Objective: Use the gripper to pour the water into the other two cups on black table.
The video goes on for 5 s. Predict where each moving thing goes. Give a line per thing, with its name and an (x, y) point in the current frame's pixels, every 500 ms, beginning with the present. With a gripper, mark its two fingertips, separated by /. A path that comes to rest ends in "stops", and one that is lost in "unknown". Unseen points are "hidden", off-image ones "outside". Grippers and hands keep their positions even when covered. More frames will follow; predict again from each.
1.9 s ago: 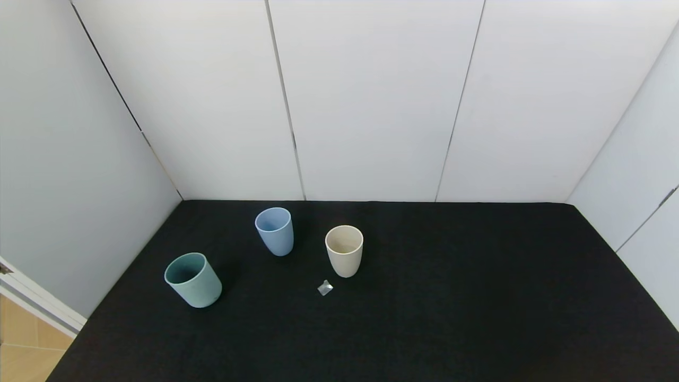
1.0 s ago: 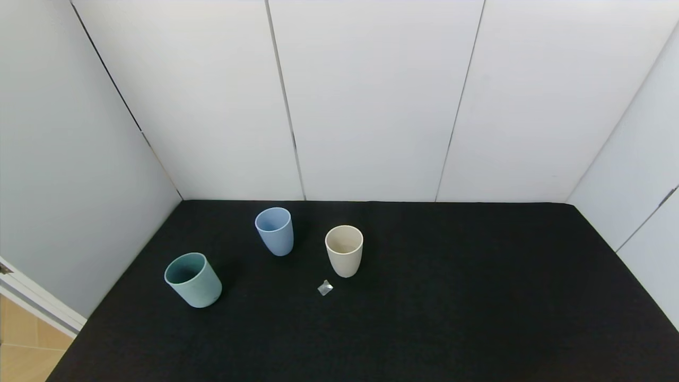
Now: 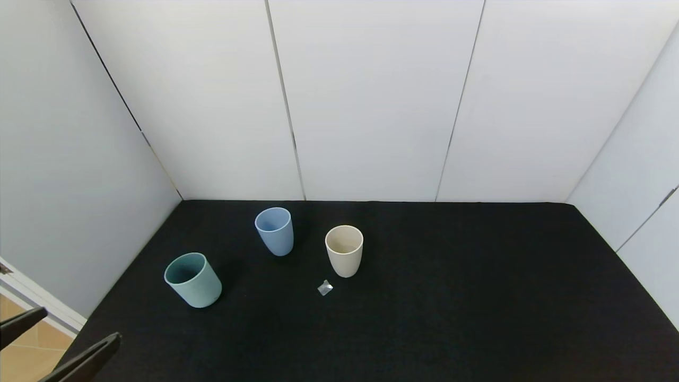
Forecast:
robot's left gripper: (35, 317)/(108, 338) (146, 280)/(202, 298) (205, 265)/(251, 279) (228, 258)/(270, 269) (241, 246)/(281, 254) (246, 240)/(285, 247) (252, 238)/(289, 245) (255, 235)/(292, 241) (260, 232)/(291, 238) (263, 233)/(288, 238) (261, 229)/(287, 233)

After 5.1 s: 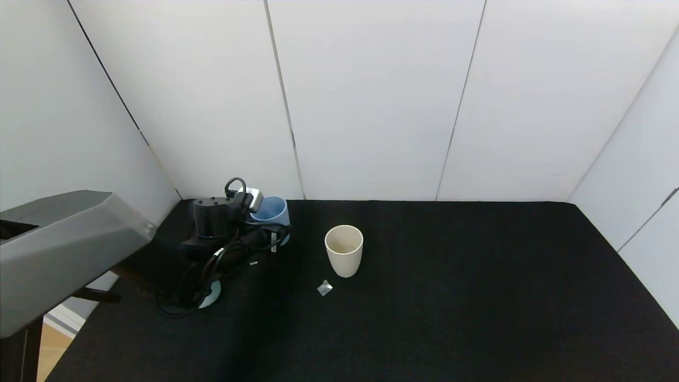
light blue cup: (272, 221) (262, 203) (245, 188) (203, 182) (145, 190) (111, 212) (93, 236) (98, 244) (108, 251) (117, 256) (123, 259)
robot's left gripper: (260, 224)/(286, 229) (251, 208)/(278, 212) (233, 192)/(263, 197) (194, 185)/(228, 191) (135, 192)/(175, 200) (93, 214)/(138, 224) (68, 240)/(114, 251) (78, 249)/(120, 265) (84, 251)/(122, 273) (87, 251)/(120, 278) (94, 253)/(121, 283)

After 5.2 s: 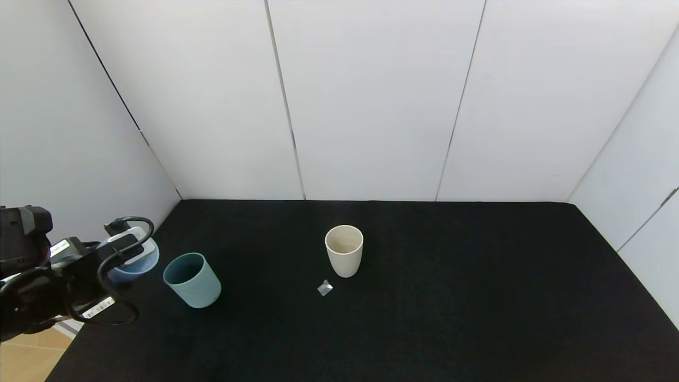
light blue cup: (124, 260) (128, 258) (134, 255) (137, 253) (134, 253) (135, 252) (138, 250) (148, 245) (184, 230) (219, 214) (255, 202)
robot's left gripper: (97, 251)/(122, 282) (103, 246)/(122, 279) (111, 241)/(127, 275) (115, 241)/(130, 275) (111, 244)/(128, 277) (106, 244)/(131, 273) (107, 244)/(137, 270) (112, 240)/(145, 264) (141, 218)/(172, 242) (190, 200)/(218, 225) (233, 193)/(257, 219)

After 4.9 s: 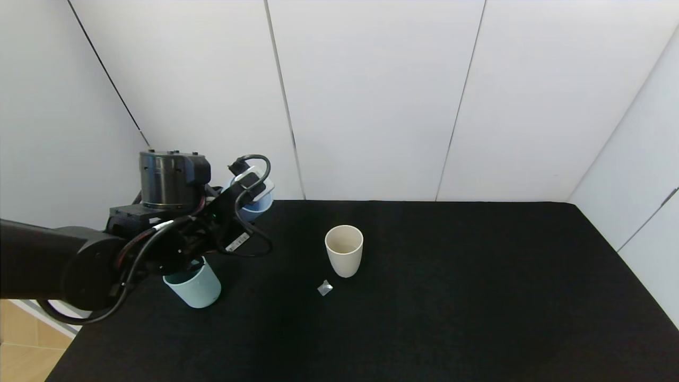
light blue cup: (245, 203) (281, 202) (305, 206) (316, 212) (317, 215) (317, 217) (316, 216) (315, 215) (313, 213) (309, 212) (306, 210)
robot's left gripper: (222, 194)/(248, 219) (257, 196)/(279, 223) (282, 198)/(300, 226) (292, 196)/(304, 226) (297, 193)/(305, 223) (304, 192)/(308, 222) (308, 192)/(309, 222) (307, 191)/(307, 222) (305, 191)/(306, 222) (297, 194)/(302, 225) (279, 195)/(293, 223)

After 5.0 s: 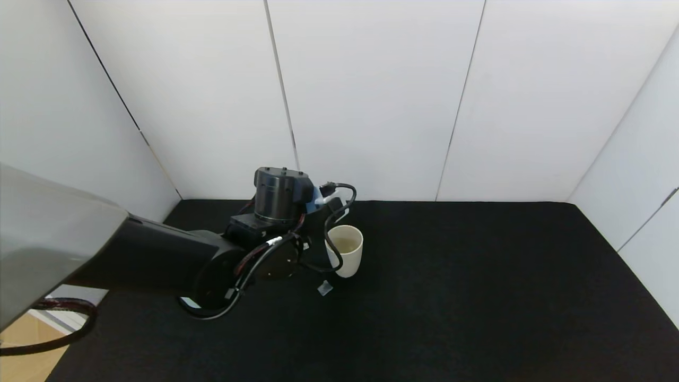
light blue cup: (306, 210) (288, 204) (287, 208) (290, 213) (286, 217) (282, 220) (283, 227) (283, 231) stops
robot's left gripper: (279, 195)/(293, 223) (260, 196)/(284, 218) (263, 211)/(292, 225) (275, 220)/(304, 227) (267, 214)/(296, 219) (267, 224)/(294, 228) (269, 232)/(296, 235) (271, 234)/(297, 238) (267, 234)/(300, 238) (264, 233)/(300, 237) (254, 219)/(294, 223)

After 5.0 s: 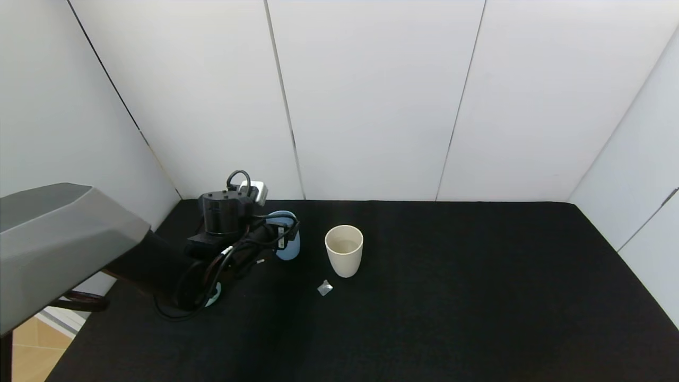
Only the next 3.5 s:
robot's left gripper: (254, 219)/(294, 223) (224, 201)/(273, 204) (170, 198)/(231, 201) (104, 224)/(176, 227) (6, 278)/(89, 282) outside outside outside

